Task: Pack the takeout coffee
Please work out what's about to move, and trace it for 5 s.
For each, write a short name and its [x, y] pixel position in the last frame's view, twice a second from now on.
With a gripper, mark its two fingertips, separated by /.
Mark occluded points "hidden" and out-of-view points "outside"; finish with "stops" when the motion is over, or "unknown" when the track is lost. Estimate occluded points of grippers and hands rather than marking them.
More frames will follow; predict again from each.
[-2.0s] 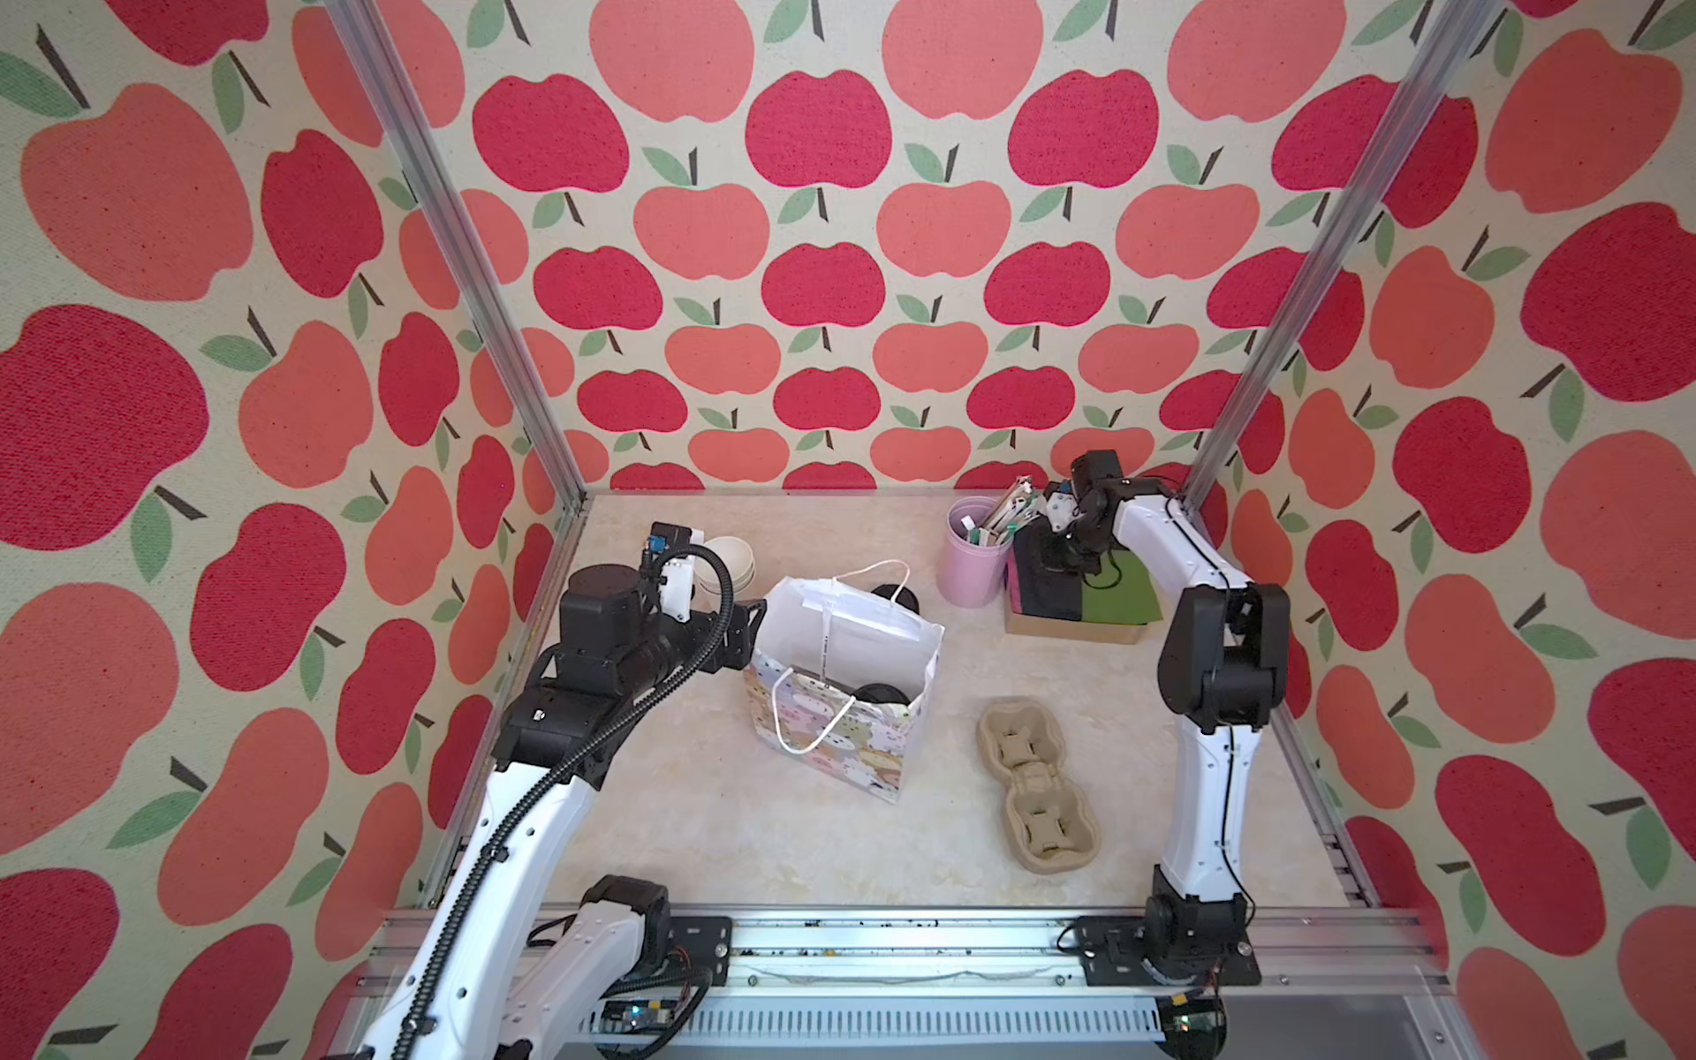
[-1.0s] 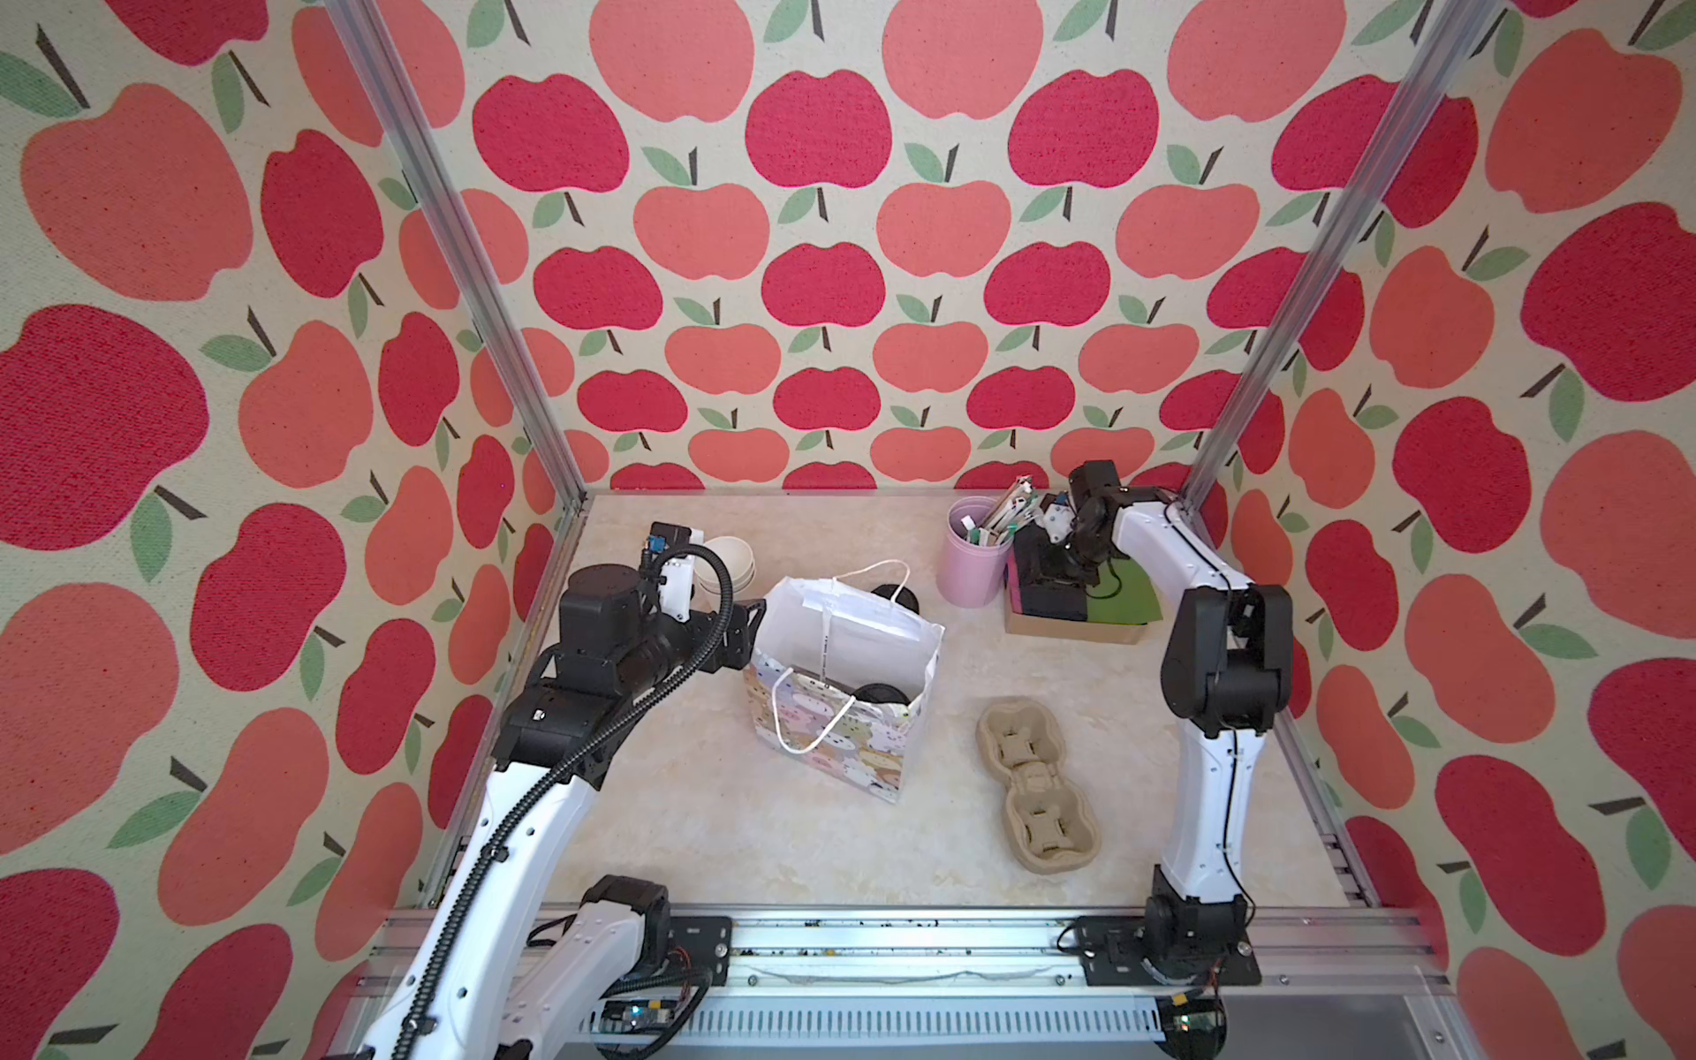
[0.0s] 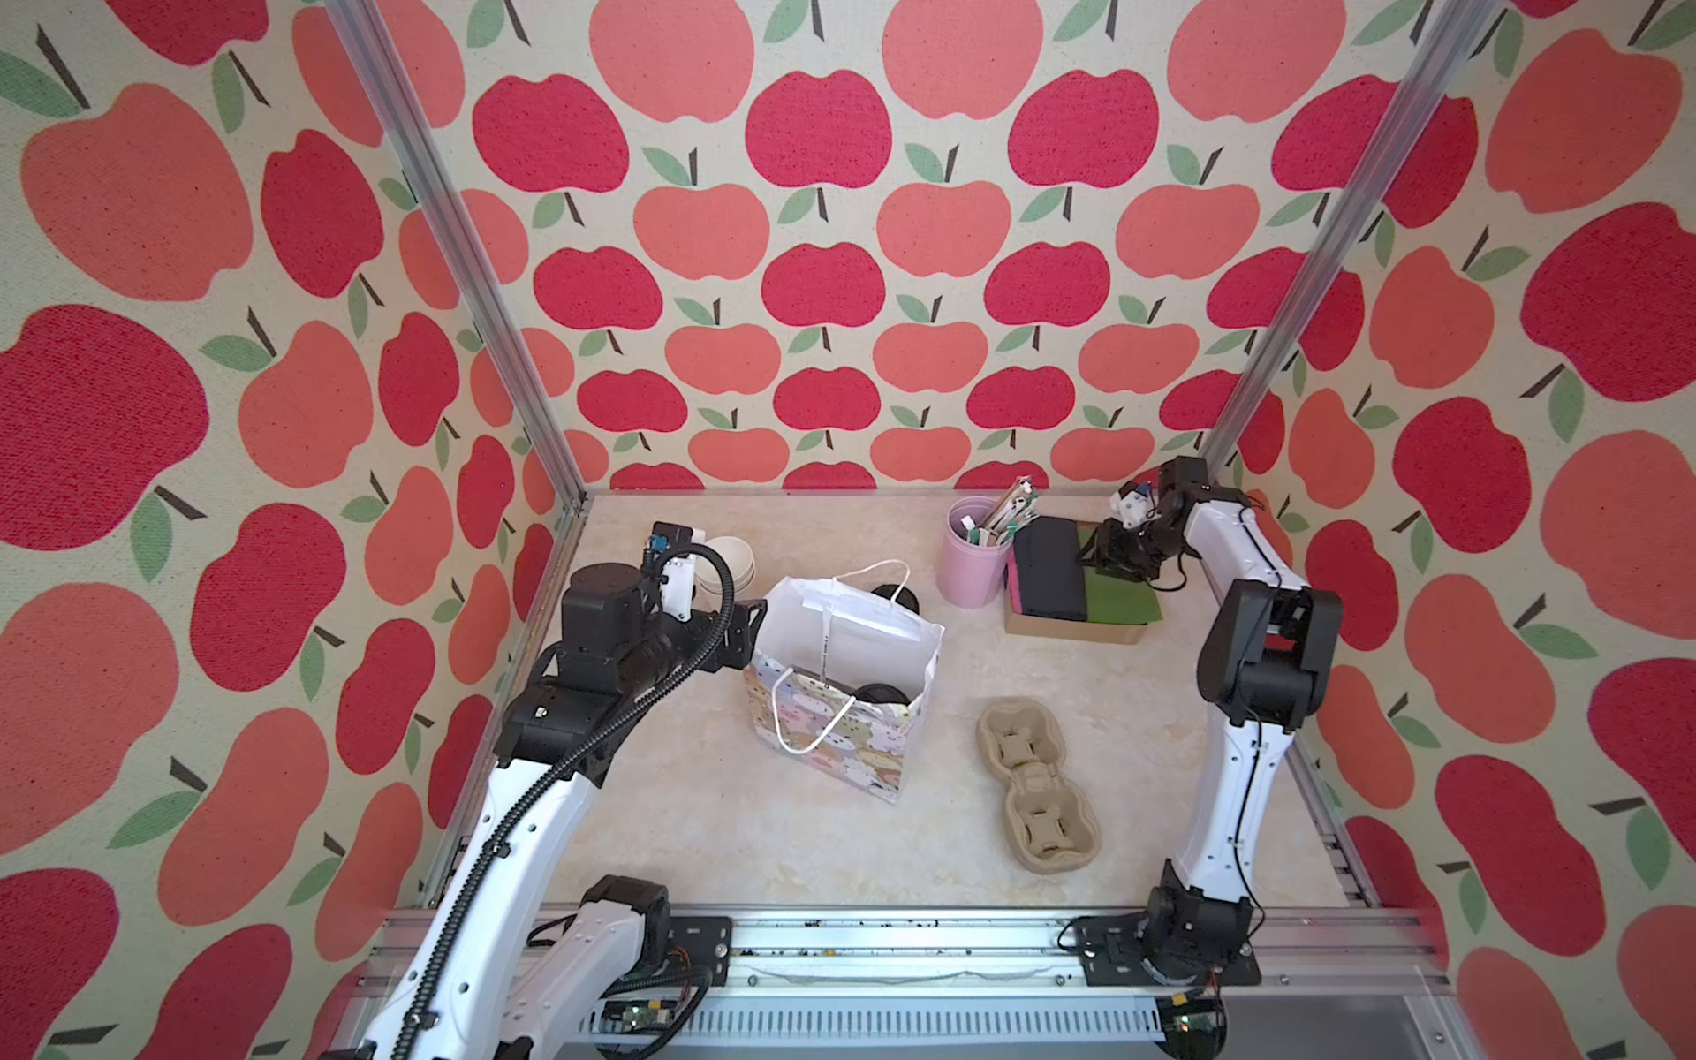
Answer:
dark grey napkin: [1049, 570] [1049, 570] [1049, 570] [1055, 556] [1089, 535] [1071, 490] [983, 480] [887, 524] [833, 572] [825, 607] [819, 624]
left gripper: [766, 607]/[755, 639] [766, 607]/[755, 639] [766, 607]/[755, 639] [766, 607]/[755, 639] [766, 607]/[755, 639] [771, 602]/[760, 633] [784, 591]/[771, 620] [804, 592]/[788, 619] stops
right gripper: [1084, 549]/[1086, 562] [1076, 554]/[1081, 564] [1073, 562]/[1076, 570] [1078, 546]/[1081, 554] [1102, 519]/[1105, 527] [1081, 485]/[1084, 493] [996, 477]/[999, 485] [901, 516]/[904, 524] [838, 569]/[840, 577] [825, 604]/[828, 612] [824, 639]/[861, 667]

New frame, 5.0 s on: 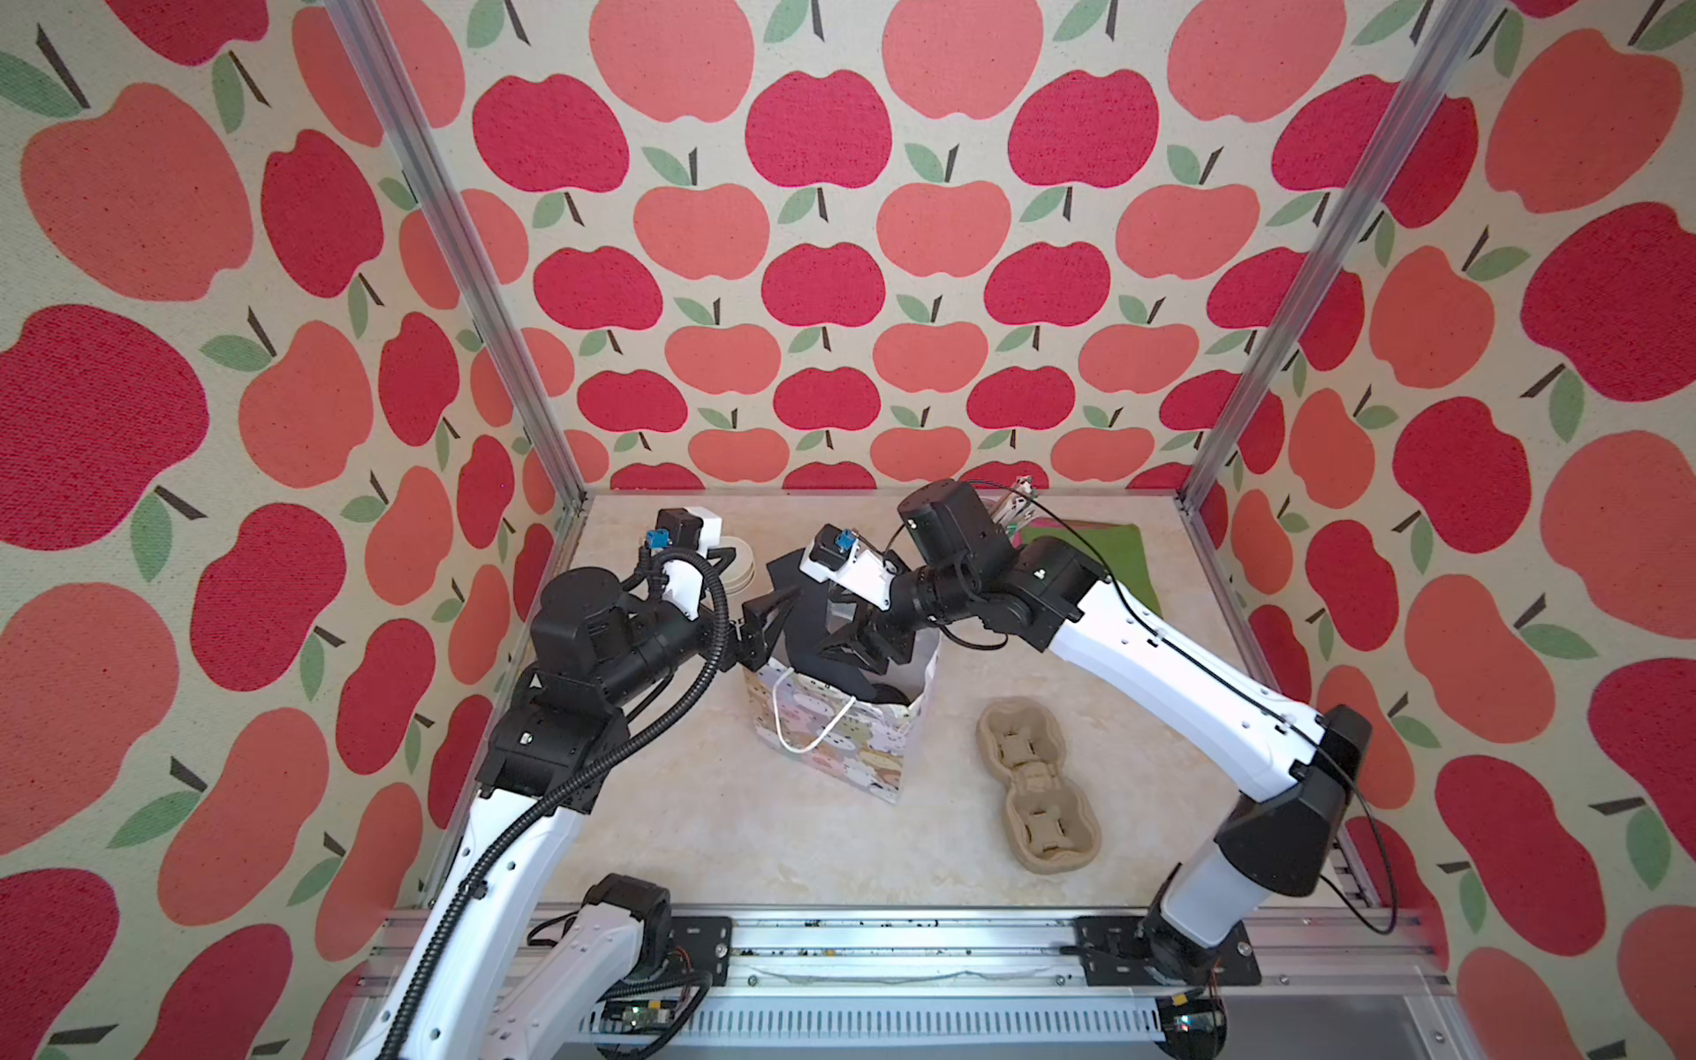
dark grey napkin: [819, 625] [803, 639] [807, 659] [808, 662] [808, 662] [808, 662] [808, 662] [805, 659] [791, 654] stops
coffee cup with black lid: [880, 705] [880, 705] [880, 705] [880, 705] [880, 705] [880, 705] [880, 704] [878, 699] [870, 685] stops
left gripper: [800, 594]/[784, 623] [800, 594]/[784, 623] [794, 589]/[780, 618] [788, 588]/[775, 620] [783, 588]/[770, 618] [780, 584]/[767, 613] [781, 588]/[768, 615] [776, 589]/[764, 616] stops
right gripper: [824, 641]/[864, 670] [811, 607]/[859, 639] [813, 611]/[854, 632] [860, 610]/[908, 641] [918, 639]/[965, 676] [946, 651]/[990, 690] [943, 645]/[984, 682] [930, 627]/[969, 665] [920, 605]/[954, 642] [912, 592]/[944, 629] [919, 589]/[950, 623]

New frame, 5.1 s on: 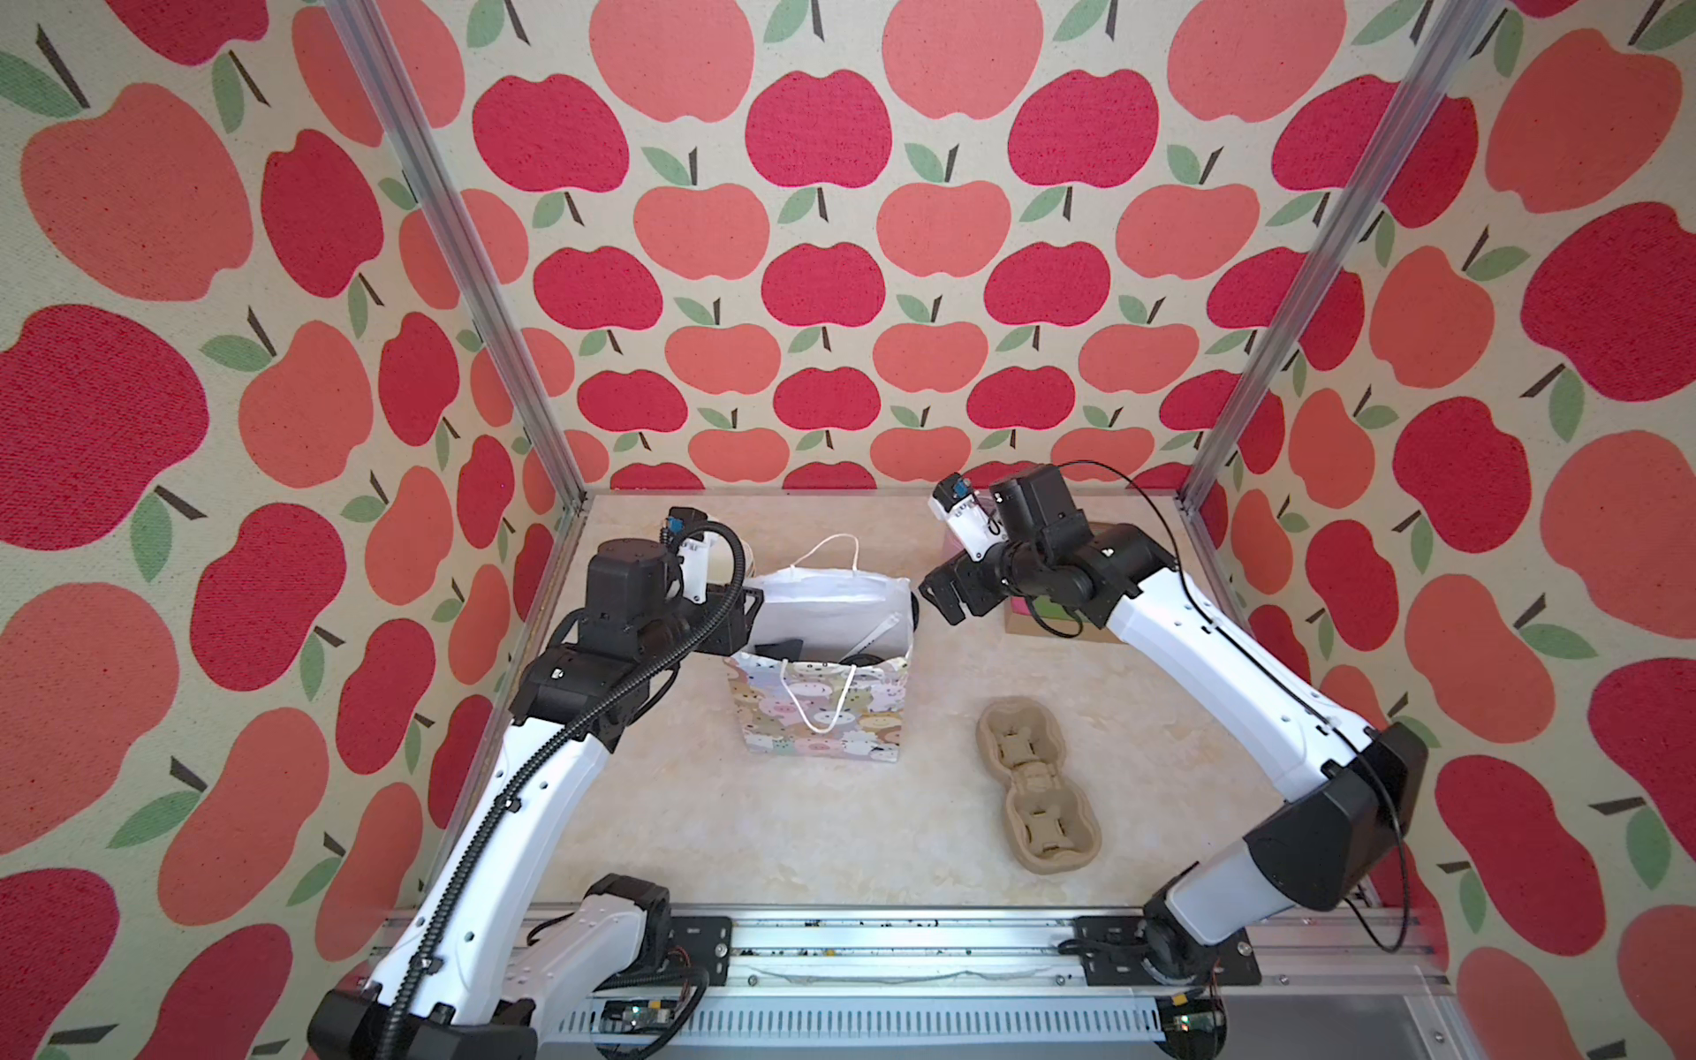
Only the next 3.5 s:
left gripper: [763, 591]/[753, 623] [689, 559]/[692, 609] [636, 592]/[652, 632] [622, 615]/[648, 647] [645, 614]/[668, 646] [662, 641]/[680, 672] [671, 637]/[688, 668] [678, 633]/[694, 665]
right gripper: [920, 588]/[951, 623] [1020, 567]/[1036, 617] [1109, 613]/[1100, 655] [1112, 624]/[1100, 662] [1084, 631]/[1077, 674] stops

